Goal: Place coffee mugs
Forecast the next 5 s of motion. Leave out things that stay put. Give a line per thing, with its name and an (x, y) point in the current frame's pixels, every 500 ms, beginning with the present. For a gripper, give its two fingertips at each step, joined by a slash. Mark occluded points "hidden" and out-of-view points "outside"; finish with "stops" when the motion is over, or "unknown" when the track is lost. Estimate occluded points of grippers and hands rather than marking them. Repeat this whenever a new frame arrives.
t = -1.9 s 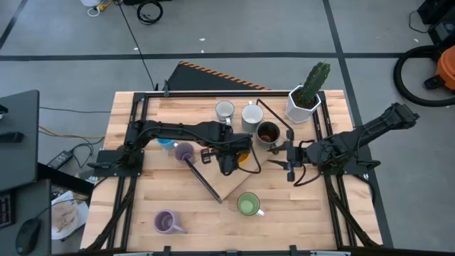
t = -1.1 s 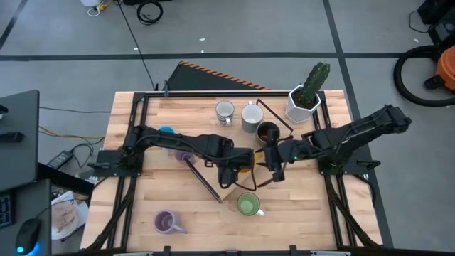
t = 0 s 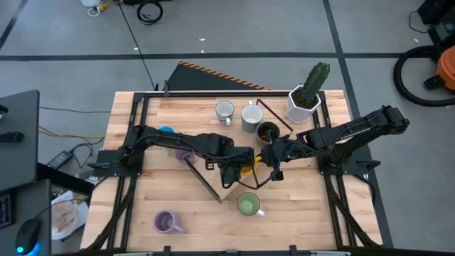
yellow mug: (246, 163) (246, 163) (246, 162) (247, 161) (247, 161) (245, 158) (243, 153) (243, 151) (248, 150) (253, 150) (253, 149)
robot's left gripper: (238, 161)/(235, 161) (240, 159)/(233, 161) (238, 157)/(230, 160) (225, 149)/(218, 155) (216, 136)/(214, 143) (221, 124)/(221, 130) (225, 104)/(226, 109) stops
robot's right gripper: (257, 162)/(256, 159) (256, 162)/(256, 159) (256, 160)/(256, 157) (257, 160)/(257, 157) (259, 161)/(259, 158) (257, 159)/(258, 156) (256, 150)/(258, 148) (250, 161)/(251, 158) (259, 158)/(261, 156) (265, 156)/(267, 154) (260, 157)/(262, 155)

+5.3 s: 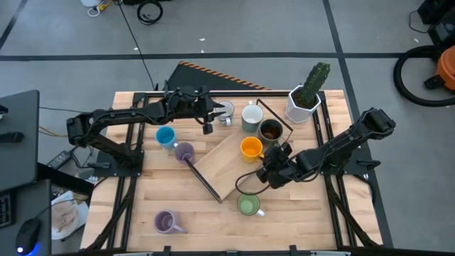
robot's left gripper: (225, 106)/(226, 112) (224, 108)/(225, 113) (225, 110)/(226, 115) (226, 110)/(227, 115) (225, 109)/(226, 117) (225, 109)/(227, 117) (229, 105)/(231, 112) (230, 104)/(234, 111) (228, 110)/(231, 116) (220, 114)/(220, 119) (223, 113)/(222, 119)
robot's right gripper: (260, 158)/(262, 156) (261, 158)/(263, 156) (259, 162)/(264, 156) (257, 164)/(263, 158) (259, 167)/(265, 157) (266, 169)/(269, 157) (274, 156)/(276, 142) (277, 146)/(280, 134) (276, 148)/(279, 137) stops

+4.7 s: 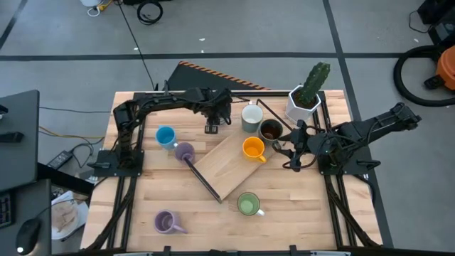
white patterned mug: hidden hidden hidden hidden (225, 125) (230, 131) (235, 132) (236, 133) stops
robot's left gripper: (219, 115)/(219, 120) (225, 116)/(225, 122) (223, 116)/(223, 120) (215, 117)/(215, 118) (213, 132)/(212, 133) (224, 141)/(223, 141) (228, 138)/(227, 139) (229, 136)/(227, 137) (231, 132)/(227, 134) (232, 128)/(228, 129) (222, 121)/(220, 125)

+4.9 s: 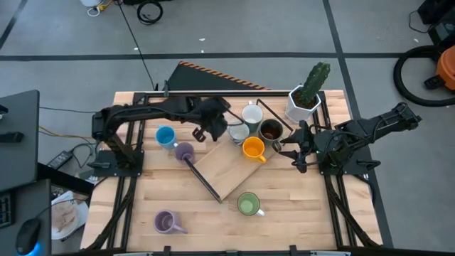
blue mug: (166, 138) (166, 138) (166, 138) (166, 138) (166, 138) hidden hidden hidden hidden (199, 123) (206, 131)
robot's left gripper: (224, 123)/(222, 126) (205, 120)/(205, 124) (188, 116)/(190, 120) (180, 123)/(181, 126) (169, 138)/(170, 141) (163, 138)/(164, 145) (168, 141)/(167, 145) (169, 139)/(169, 140) (184, 120)/(184, 120) (202, 132)/(202, 132) (219, 149)/(219, 150)
robot's right gripper: (279, 153)/(280, 143) (278, 140)/(281, 129) (277, 148)/(279, 136) (279, 158)/(279, 146) (280, 160)/(280, 148) (278, 158)/(278, 146) (276, 154)/(276, 142) (274, 148)/(274, 136) stops

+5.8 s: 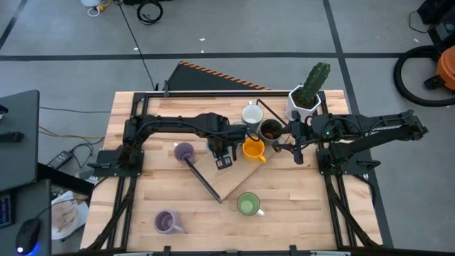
robot's left gripper: (221, 152)/(221, 153) (222, 151)/(222, 152) (222, 152)/(223, 153) (223, 150)/(224, 153) (219, 149)/(220, 154) (200, 142)/(201, 148) (172, 143)/(174, 148) (170, 148)/(172, 152) (189, 122)/(191, 127) (193, 120)/(195, 126) (191, 125)/(193, 130)
robot's right gripper: (273, 146)/(273, 134) (273, 147)/(273, 136) (273, 147)/(273, 136) (273, 147)/(273, 136) (274, 148)/(274, 136) (274, 149)/(273, 138) (273, 149)/(273, 138) (270, 151)/(270, 140) (262, 154)/(262, 144) (258, 169)/(260, 159) (259, 190)/(262, 180)

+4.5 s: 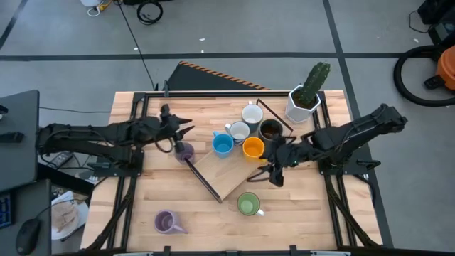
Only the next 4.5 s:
robot's right gripper: (258, 169)/(260, 159) (259, 190)/(262, 180) (261, 208)/(264, 200) (268, 210)/(273, 201) (271, 214)/(277, 206) (270, 218)/(277, 209) (272, 222)/(279, 211) (260, 216)/(267, 205) (255, 218)/(261, 208) (256, 216)/(260, 210)

